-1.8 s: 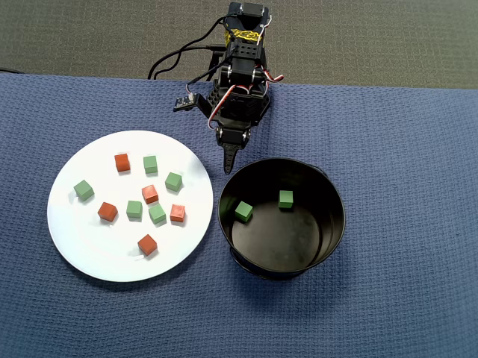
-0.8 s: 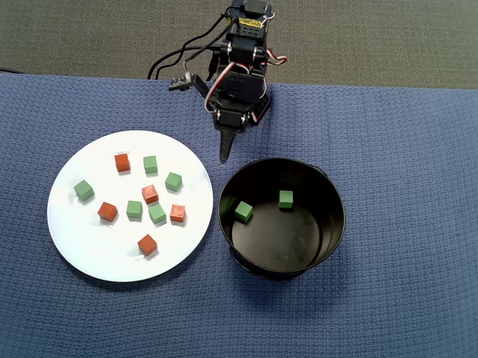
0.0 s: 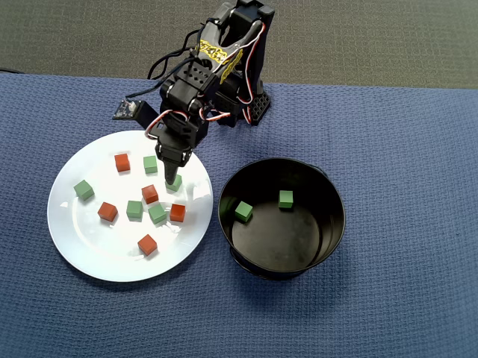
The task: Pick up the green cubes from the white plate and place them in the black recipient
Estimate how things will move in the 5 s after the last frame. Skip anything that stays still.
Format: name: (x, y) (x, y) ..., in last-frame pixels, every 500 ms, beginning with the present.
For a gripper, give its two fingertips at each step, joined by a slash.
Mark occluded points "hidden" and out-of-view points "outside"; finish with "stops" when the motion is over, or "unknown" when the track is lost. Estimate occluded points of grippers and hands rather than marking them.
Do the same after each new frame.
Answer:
green cube: (173, 181) (173, 181) (173, 181) (173, 181) (173, 181) hidden hidden (279, 240) stops
gripper: (178, 169)/(175, 176) (177, 167)/(171, 181) (174, 175)/(167, 194) (176, 178)/(170, 193) (177, 180)/(174, 190) (174, 173)/(173, 175) (212, 161)/(211, 163) (277, 197)/(279, 214) (173, 166)/(180, 187) (146, 152)/(157, 171) (142, 152)/(149, 171)

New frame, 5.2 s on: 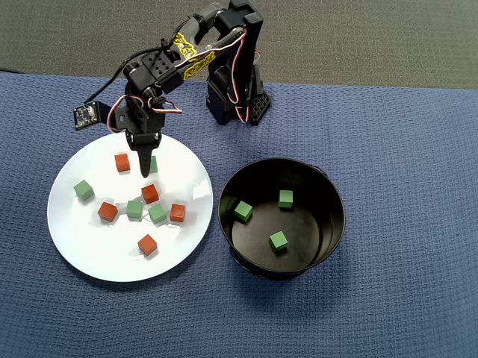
green cube: (150, 164) (150, 164) (150, 164) (150, 164) (143, 159) (221, 176) (285, 199) (297, 248) (300, 258) stops
gripper: (140, 152)/(142, 171) (141, 155)/(142, 173) (147, 157)/(149, 174) (151, 163)/(154, 176) (143, 159)/(142, 161) (203, 159)/(203, 161) (290, 186)/(296, 197) (179, 173)/(183, 195) (153, 198)/(160, 222) (155, 202)/(164, 226) (154, 201)/(167, 224)

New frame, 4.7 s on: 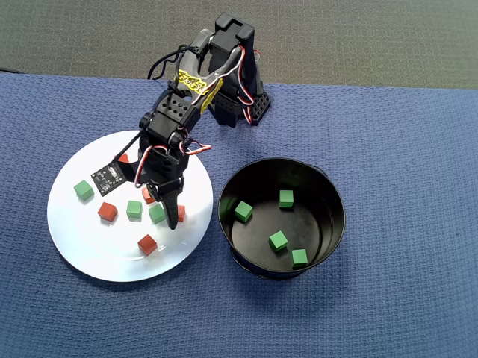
green cube: (157, 214) (157, 214) (157, 214) (157, 214) (156, 215) hidden (255, 198) (292, 223) stops
gripper: (154, 201)/(167, 225) (150, 202)/(162, 225) (150, 207)/(160, 229) (150, 210)/(158, 227) (149, 210)/(150, 213) (151, 178)/(151, 181) (274, 191)/(278, 196) (184, 183)/(186, 201) (131, 184)/(123, 204) (131, 192)/(123, 213) (136, 196)/(132, 218)

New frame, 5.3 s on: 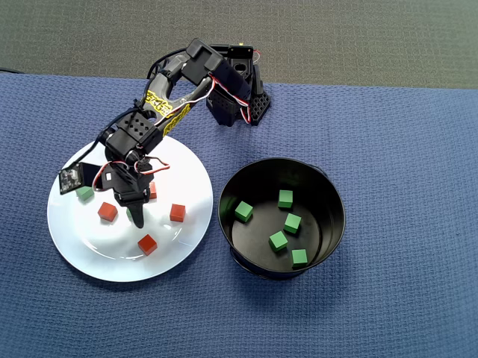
green cube: (134, 209) hidden (134, 209) (134, 205) (131, 185) (153, 183) (212, 206) (271, 229) (306, 242) stops
gripper: (137, 197)/(139, 219) (133, 203)/(135, 224) (134, 204)/(133, 224) (134, 205)/(134, 218) (131, 202)/(130, 205) (167, 176)/(167, 178) (280, 198)/(292, 215) (152, 178)/(152, 182) (106, 173)/(94, 182) (104, 182)/(82, 193) (102, 186)/(81, 198)

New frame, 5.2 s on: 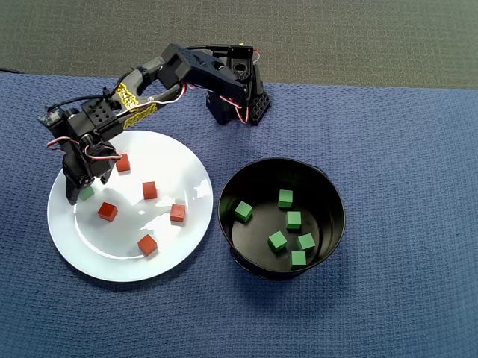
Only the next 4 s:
green cube: (84, 190) (84, 190) (85, 189) (105, 181) (145, 178) (233, 202) (260, 223) (246, 244) (246, 244)
gripper: (102, 187)/(82, 200) (95, 186)/(81, 195) (91, 185)/(85, 189) (90, 175)/(88, 177) (147, 175)/(145, 177) (254, 193)/(254, 195) (268, 192)/(270, 203) (241, 148)/(241, 148) (223, 161)/(223, 161)

